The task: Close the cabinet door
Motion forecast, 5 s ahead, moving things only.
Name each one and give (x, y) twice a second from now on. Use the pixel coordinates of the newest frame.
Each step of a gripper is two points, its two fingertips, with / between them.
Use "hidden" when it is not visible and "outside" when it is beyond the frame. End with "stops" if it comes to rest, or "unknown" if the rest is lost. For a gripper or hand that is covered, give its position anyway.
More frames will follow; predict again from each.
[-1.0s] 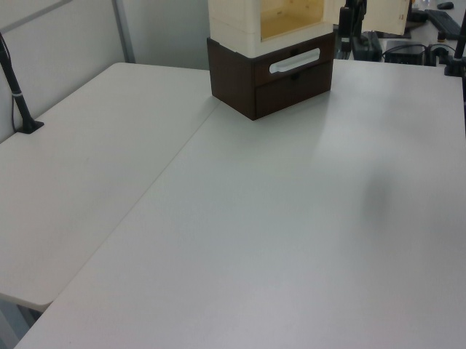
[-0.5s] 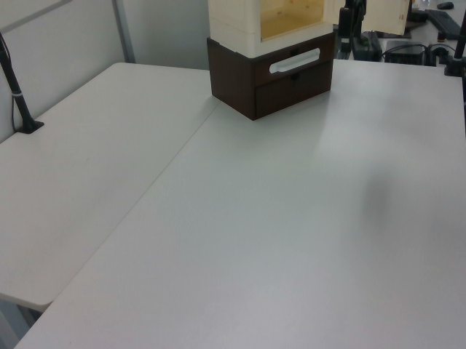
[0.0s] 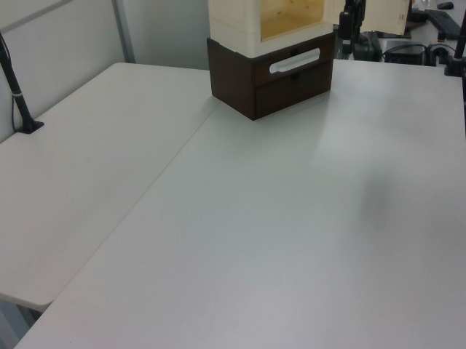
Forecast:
cream cabinet door: (366, 15) (366, 15) (366, 15) (366, 15) (366, 15) (366, 15) (349, 19) (306, 19) (296, 17) stops
gripper: (355, 40)/(348, 52) (352, 43)/(352, 43) outside outside outside outside outside outside outside outside outside

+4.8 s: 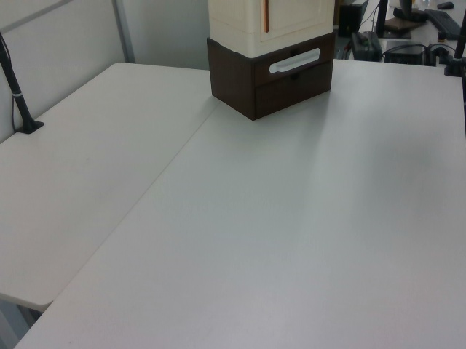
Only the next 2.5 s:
gripper: outside (289, 4)/(289, 4) (311, 27)/(311, 27) (339, 38)/(339, 38) (349, 41)/(348, 46) (354, 26)/(349, 42)

